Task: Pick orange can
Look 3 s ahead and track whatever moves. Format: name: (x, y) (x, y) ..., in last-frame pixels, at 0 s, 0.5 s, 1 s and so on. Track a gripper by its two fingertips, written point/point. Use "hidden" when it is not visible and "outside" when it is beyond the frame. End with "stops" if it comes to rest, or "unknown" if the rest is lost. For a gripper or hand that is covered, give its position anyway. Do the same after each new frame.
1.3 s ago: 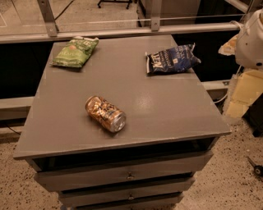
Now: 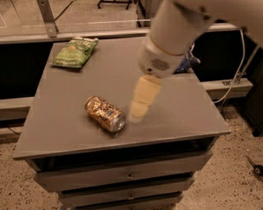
orange can: (106, 114) (106, 114) (106, 114) (106, 114) (103, 104) (99, 89) (96, 74)
robot gripper: (135, 120)/(147, 64) (106, 123)/(125, 72) (86, 128)/(112, 84) (86, 128)/(111, 96) (84, 115)/(106, 91) (81, 96)/(98, 79) (78, 76)/(90, 66)

